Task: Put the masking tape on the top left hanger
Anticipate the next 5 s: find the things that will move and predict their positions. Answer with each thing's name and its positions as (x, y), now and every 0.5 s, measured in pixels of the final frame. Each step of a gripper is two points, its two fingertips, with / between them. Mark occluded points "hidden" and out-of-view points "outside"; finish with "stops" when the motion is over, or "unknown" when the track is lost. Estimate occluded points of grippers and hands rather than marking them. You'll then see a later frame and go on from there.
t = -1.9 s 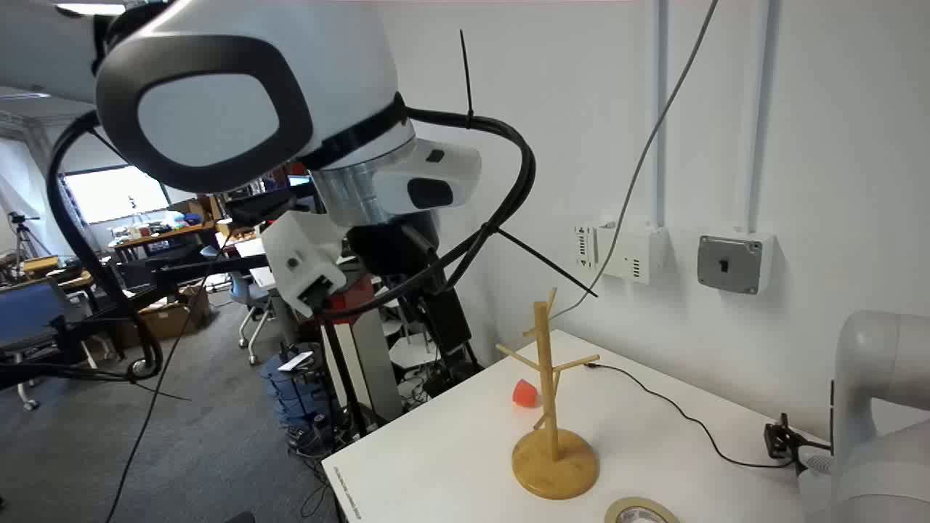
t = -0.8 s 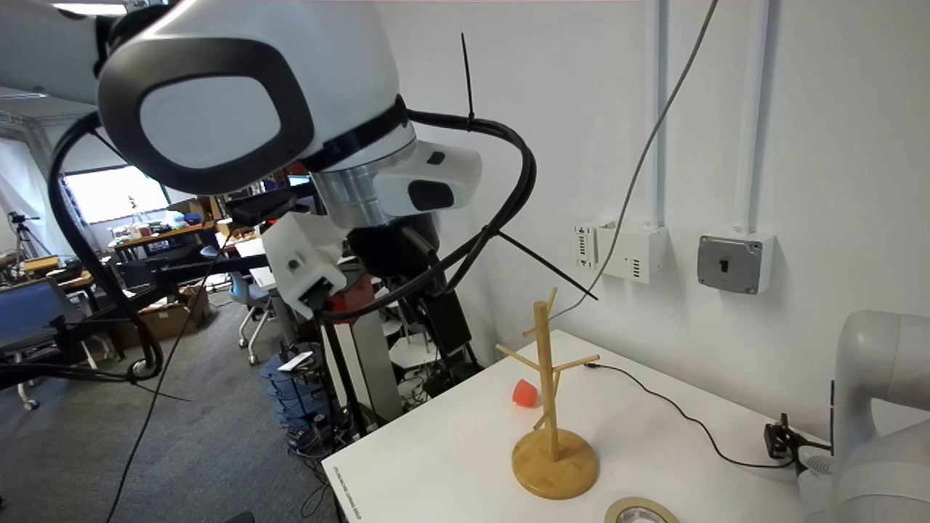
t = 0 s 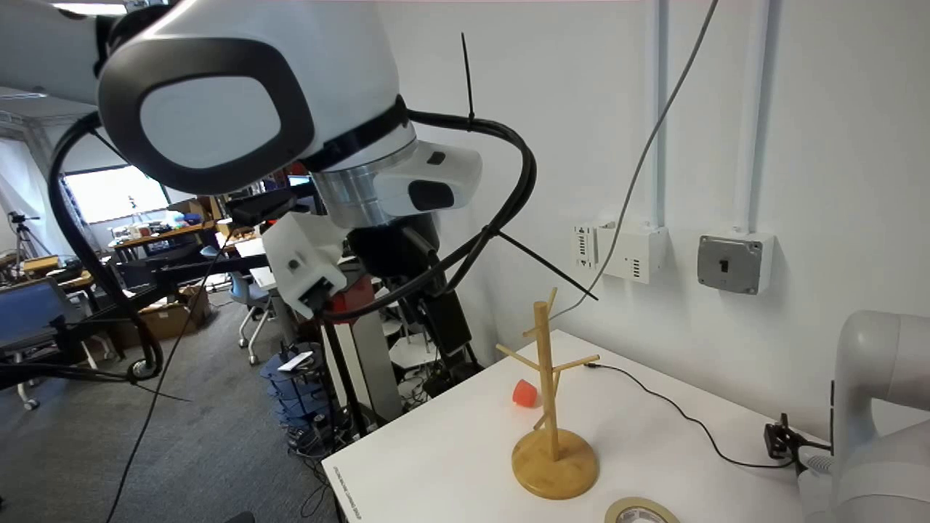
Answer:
gripper: (456, 363)/(419, 323) (456, 364)/(419, 324) (490, 388)/(451, 344) (557, 417)/(512, 369) (600, 422)/(550, 374) (627, 458)/(575, 407) (651, 510)/(600, 457) (655, 508)/(605, 457) outside/(608, 494) outside/(616, 511) outside

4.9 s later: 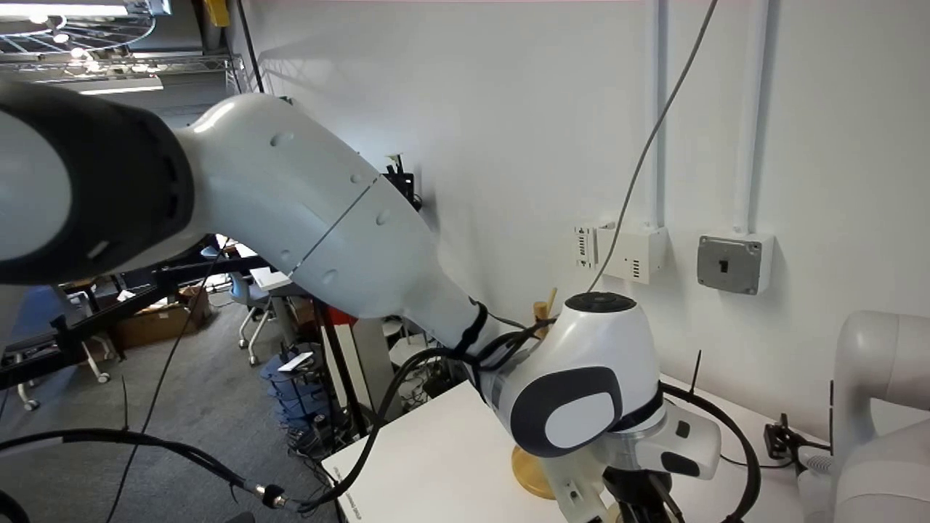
beige masking tape roll: (642, 522) hidden hidden hidden hidden hidden hidden hidden hidden (632, 488) (607, 451)
gripper: outside outside outside outside outside outside outside outside outside outside/(670, 521) (659, 488)/(642, 473)

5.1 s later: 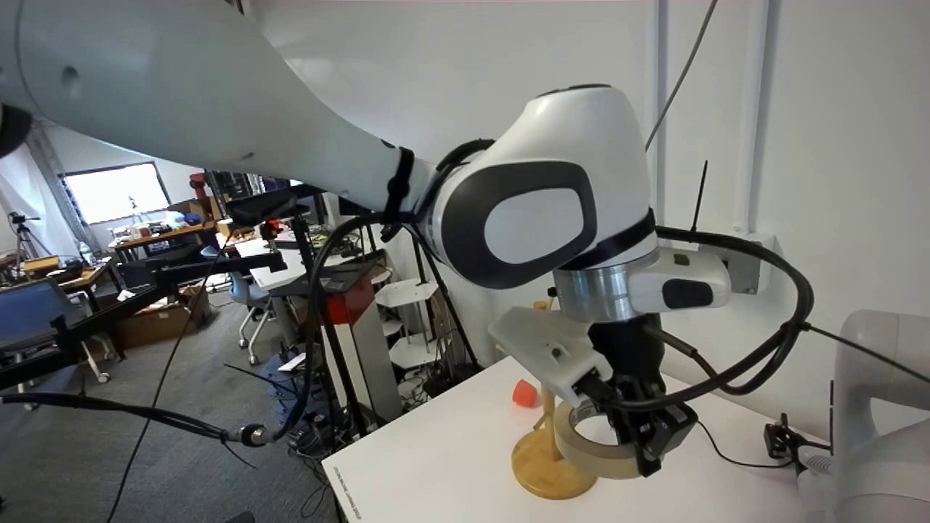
beige masking tape roll: (599, 439) (561, 408) (543, 394) (539, 375) (534, 353) (527, 341) (524, 343) (528, 348) (530, 350) stops
gripper: (653, 472)/(636, 458) (607, 435)/(592, 423) (586, 419)/(572, 409) (585, 396)/(571, 387) (579, 369)/(565, 361) (566, 351)/(552, 343) (556, 365)/(543, 356) (555, 373)/(543, 364) (555, 370)/(543, 362) (566, 384)/(534, 362) (576, 393)/(529, 361)

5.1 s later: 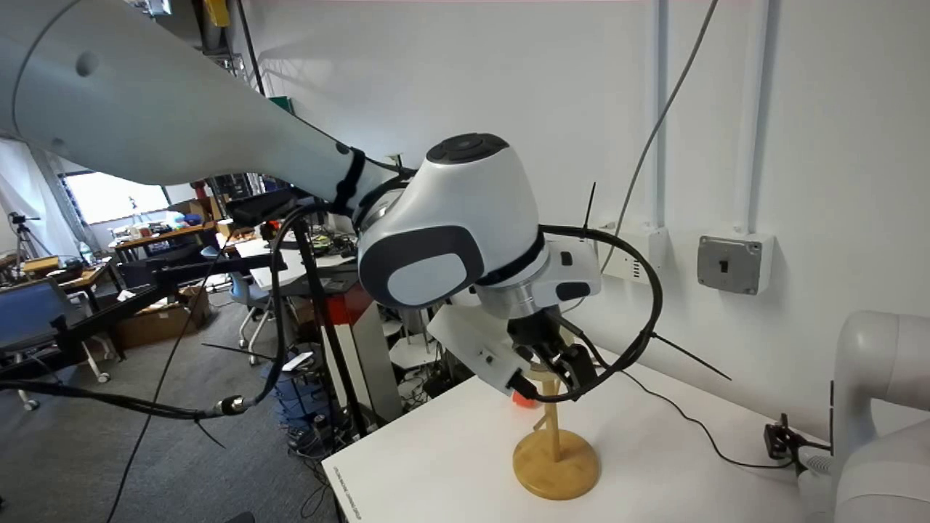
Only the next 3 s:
gripper: (577, 395)/(530, 363) (568, 380)/(519, 351) (550, 358)/(502, 332) (538, 345)/(490, 322) (522, 337)/(476, 315) stops

